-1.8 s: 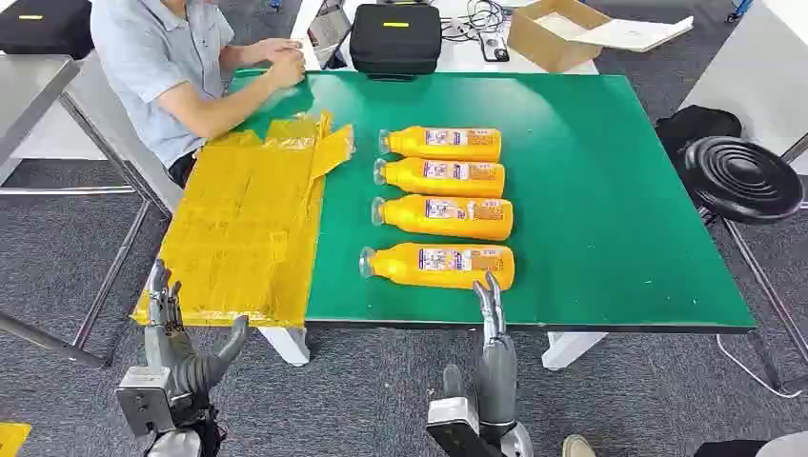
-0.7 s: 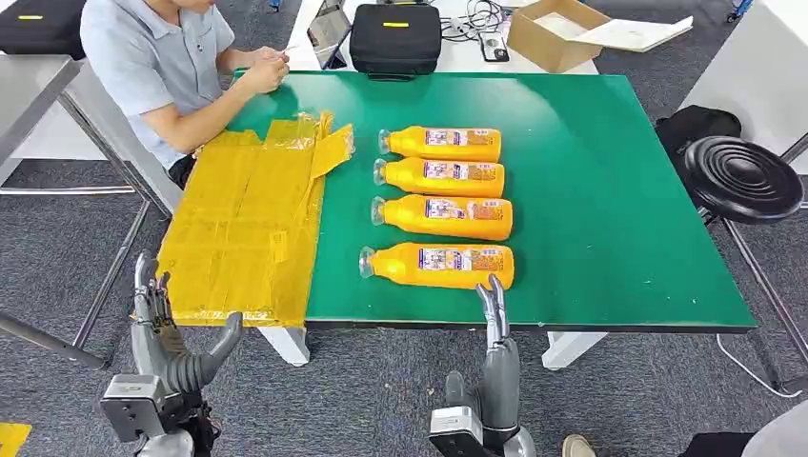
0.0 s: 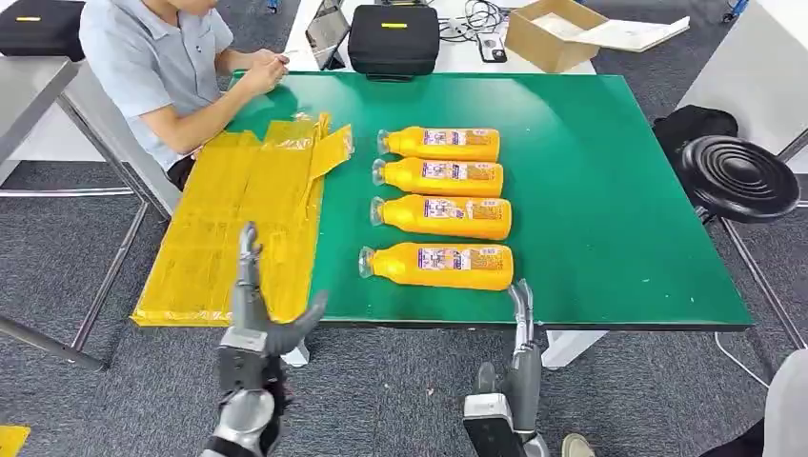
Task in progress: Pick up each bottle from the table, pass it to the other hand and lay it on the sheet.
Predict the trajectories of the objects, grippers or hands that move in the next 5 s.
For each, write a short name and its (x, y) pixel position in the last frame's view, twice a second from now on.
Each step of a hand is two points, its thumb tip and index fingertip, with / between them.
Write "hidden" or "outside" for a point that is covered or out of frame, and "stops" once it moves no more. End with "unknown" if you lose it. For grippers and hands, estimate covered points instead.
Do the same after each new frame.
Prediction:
left robot hand: (323, 294)/(250, 225) (369, 297)/(308, 218) (406, 299)/(352, 213) (404, 297)/(344, 210) (400, 298)/(337, 210) (395, 300)/(330, 210) stops
right robot hand: (486, 365)/(511, 287) (455, 321)/(478, 255) (432, 286)/(454, 231) (438, 291)/(462, 238) (444, 290)/(464, 239) (449, 288)/(466, 239) (452, 290)/(472, 242) (455, 293)/(478, 245) (458, 293)/(481, 250) (459, 291)/(477, 254) (456, 293)/(469, 256)
human hand on the left: (278, 57)/(287, 61) (277, 58)/(286, 61) (277, 58)/(286, 62) (279, 57)/(288, 61) (279, 57)/(288, 61) (279, 58)/(289, 62) (280, 63)/(290, 67) (281, 69)/(291, 72) (282, 72)/(292, 75) stops
human hand with red bracelet: outside outside outside outside outside (763, 213)/(740, 184) (756, 226)/(731, 196) (749, 238)/(722, 208) (747, 246)/(719, 216) (760, 241)/(734, 213) (784, 224)/(764, 198)

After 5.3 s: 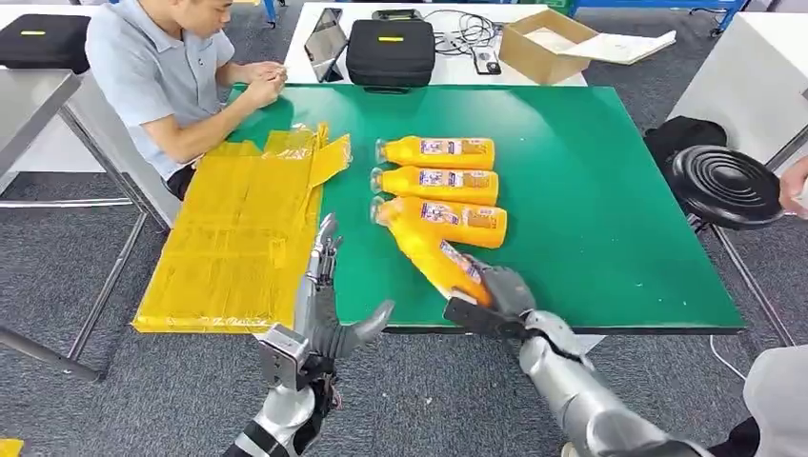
orange detergent bottle: (441, 261) (447, 276) (458, 250) (406, 266) (374, 287) (371, 299) (379, 306) (379, 304) (343, 266) (300, 232) (264, 221)
left robot hand: (390, 303)/(332, 216) (355, 282)/(285, 215) (374, 297)/(322, 232) (405, 333)/(368, 263) (395, 334)/(362, 270) (389, 328)/(358, 269) (396, 323)/(360, 271) (396, 312)/(355, 267) (367, 282)/(320, 233) (330, 253)/(300, 198) (297, 238)/(292, 182)
right robot hand: (454, 294)/(465, 256) (457, 307)/(468, 276) (466, 294)/(481, 258) (428, 318)/(433, 262) (403, 341)/(403, 281) (396, 352)/(398, 293) (398, 357)/(403, 300) (395, 360)/(402, 293) (397, 356)/(407, 277) (420, 328)/(441, 257) (437, 300)/(468, 238)
human hand on the left: (275, 74)/(284, 77) (276, 67)/(287, 68) (275, 63)/(284, 66) (274, 63)/(284, 66) (274, 62)/(283, 64) (277, 66)/(286, 69) (281, 75)/(290, 80) (301, 76)/(311, 81) (319, 77)/(330, 82) (353, 112)/(361, 121) (406, 167)/(412, 182)
human hand on the right: (274, 67)/(285, 71) (275, 59)/(287, 63) (274, 56)/(285, 61) (273, 54)/(285, 59) (272, 52)/(283, 57) (276, 46)/(287, 52) (284, 38)/(295, 45) (291, 40)/(301, 47) (293, 50)/(303, 56) stops
human hand with red bracelet: (798, 215)/(781, 189) outside outside outside outside outside outside outside outside outside (667, 192)/(636, 206)

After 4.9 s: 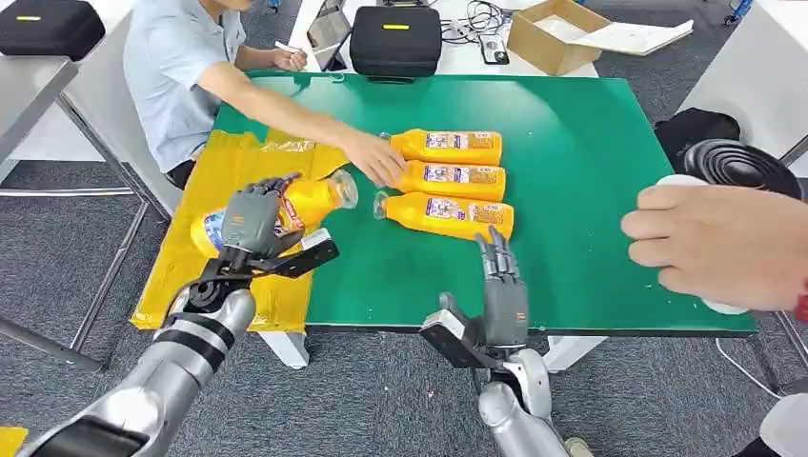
orange detergent bottle: (270, 216) (237, 244) (237, 246) (255, 258) (264, 259) (262, 221) (259, 173) (255, 125) stops
orange detergent bottle: (447, 218) (460, 245) (457, 269) stops
left robot hand: (303, 234)/(299, 175) (273, 256)/(263, 210) (273, 259)/(263, 212) (293, 269)/(293, 208) (297, 246)/(274, 173) (289, 227)/(246, 148) (279, 210)/(218, 127) (269, 193)/(191, 106) (272, 197)/(194, 108) (274, 201)/(198, 110) (286, 204)/(211, 106)
right robot hand: (444, 297)/(478, 235) (405, 314)/(425, 251) (401, 319)/(418, 258) (399, 326)/(415, 263) (399, 330)/(414, 267) (414, 311)/(433, 248) (433, 286)/(457, 224) (452, 261)/(481, 199) (454, 269)/(476, 206) (456, 276)/(470, 212) (446, 293)/(450, 232)
human hand on the left: (398, 154)/(404, 169) (441, 217)/(443, 234) (433, 223)/(442, 239) (330, 140)/(340, 153) (234, 217)/(229, 237) (226, 181)/(223, 198) (240, 108)/(243, 117) (254, 35)/(263, 37) (265, 45)/(274, 48) (276, 54)/(286, 59) (280, 47)/(289, 50)
human hand on the right: (295, 53)/(306, 58) (298, 54)/(308, 59) (298, 54)/(308, 59) (298, 54)/(308, 59) (297, 54)/(307, 59) (284, 42)/(295, 47) (268, 27)/(281, 33) (252, 13)/(266, 18) (288, 12)/(302, 18) (324, 11)/(337, 19) (309, 7)/(322, 12)
human hand with red bracelet: (669, 187)/(639, 201) (659, 213)/(626, 226) (730, 181)/(698, 189) outside outside outside outside outside outside outside outside

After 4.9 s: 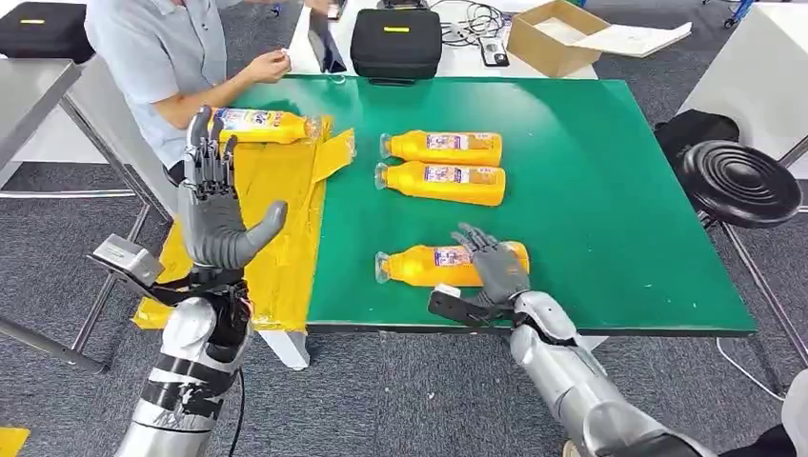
orange detergent bottle: (457, 265) (457, 269) (457, 269) (457, 269) (457, 269) (457, 269) (457, 269) (458, 268) (458, 262) (473, 250) (500, 236)
left robot hand: (282, 203)/(206, 107) (302, 205)/(230, 100) (307, 206)/(235, 101) (304, 206)/(235, 104) (303, 207)/(232, 106) (300, 210)/(230, 109) (292, 212)/(222, 112) (292, 213)/(222, 113) (294, 215)/(221, 121) (295, 218)/(218, 137) (339, 283)/(277, 199)
right robot hand: (451, 295)/(453, 234) (429, 285)/(437, 226) (425, 295)/(432, 228) (443, 303)/(449, 236) (467, 307)/(457, 244) (471, 303)/(463, 241) (477, 294)/(492, 236) (484, 291)/(494, 241) (484, 294)/(499, 249) (489, 296)/(514, 252) (493, 289)/(529, 247)
human hand on the left: (280, 52)/(289, 57) (280, 28)/(290, 25) (285, 20)/(298, 20) (293, 1)/(304, 4) (294, 24)/(308, 29) (295, 21)/(308, 27) (295, 19)/(307, 24) (295, 19)/(307, 24) (294, 21)/(306, 26) (293, 23)/(306, 29) (297, 24)/(311, 32)
human hand on the right: (322, 6)/(336, 10) (259, 10)/(268, 18) (256, 14)/(265, 21) (256, 9)/(266, 15) stops

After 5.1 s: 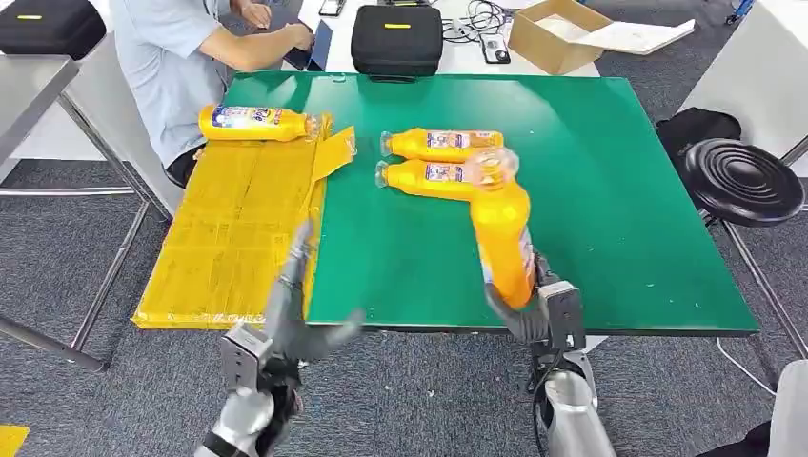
orange detergent bottle: (502, 234) (410, 263) (350, 303) (347, 301) (348, 299) (350, 294) (287, 236) (270, 193) (260, 237) (252, 251) (258, 254)
orange detergent bottle: (444, 182) (444, 182) (444, 182) (453, 200) (465, 268) stops
left robot hand: (361, 314)/(308, 223) (399, 361)/(367, 275) (390, 328)/(352, 235) (382, 324)/(347, 235) (380, 322)/(359, 249) (381, 321)/(347, 258) (319, 258)/(268, 215) (288, 221)/(242, 174) (280, 254)/(278, 210) (273, 269)/(270, 225) (280, 276)/(274, 208)
right robot hand: (489, 288)/(528, 247) (422, 317)/(442, 251) (375, 360)/(383, 283) (370, 359)/(380, 287) (370, 357)/(379, 283) (369, 359)/(371, 268) (419, 332)/(413, 266) (451, 337)/(451, 249) (399, 331)/(385, 255) (388, 337)/(371, 264) (383, 342)/(366, 269)
human hand on the left: (298, 25)/(312, 33) (303, 15)/(316, 23) (369, 122)/(384, 121) (401, 184)/(399, 203) (391, 210)/(390, 229) (324, 15)/(338, 21) (292, 29)/(304, 39) (289, 28)/(302, 38) (293, 27)/(306, 37) (298, 21)/(311, 32) (295, 21)/(309, 30)
human hand on the right: (260, 8)/(270, 13) (263, 5)/(274, 10) (285, 3)/(295, 10) (293, 3)/(304, 10) (294, 3)/(304, 10) (278, 4)/(288, 11) (266, 8)/(276, 14) stops
human hand with red bracelet: outside outside outside outside outside outside outside (768, 169)/(735, 183) (692, 211)/(659, 223) (725, 208)/(692, 220) (780, 202)/(750, 213)

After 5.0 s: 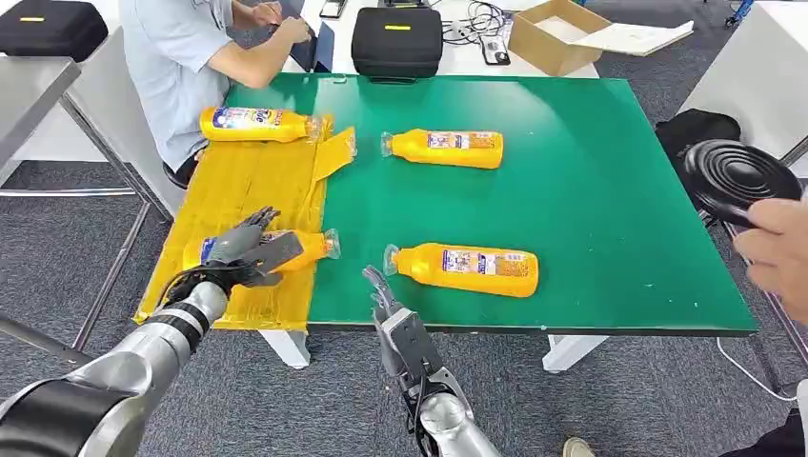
orange detergent bottle: (258, 254) (258, 254) (258, 254) (258, 254) (258, 254) (258, 254) (253, 218) (249, 182) (246, 154) stops
left robot hand: (280, 276)/(274, 208) (294, 274)/(285, 207) (290, 261)/(269, 186) (289, 257)/(253, 173) (296, 271)/(248, 183) (308, 294)/(258, 205) (318, 296)/(270, 205) (328, 298)/(282, 205) (337, 299)/(294, 204) (346, 298)/(306, 200) (360, 297)/(322, 197)
right robot hand: (383, 342)/(366, 269) (376, 324)/(365, 275) (375, 327)/(366, 280) (379, 325)/(390, 267) (411, 309)/(445, 234) (468, 283)/(496, 208) (472, 280)/(503, 214) (476, 276)/(510, 220) (480, 277)/(512, 226) (485, 293)/(499, 233) (482, 299)/(489, 236)
human hand on the left: (295, 21)/(309, 30) (300, 29)/(314, 39) (294, 32)/(306, 42) (290, 32)/(303, 42) (292, 54)/(304, 66) (297, 114)/(307, 130) (295, 84)/(306, 98) (293, 54)/(306, 66) (292, 30)/(305, 41) stops
human hand with red bracelet: (780, 202)/(750, 213) outside outside outside outside outside outside outside outside (804, 179)/(784, 158) (804, 193)/(778, 166)

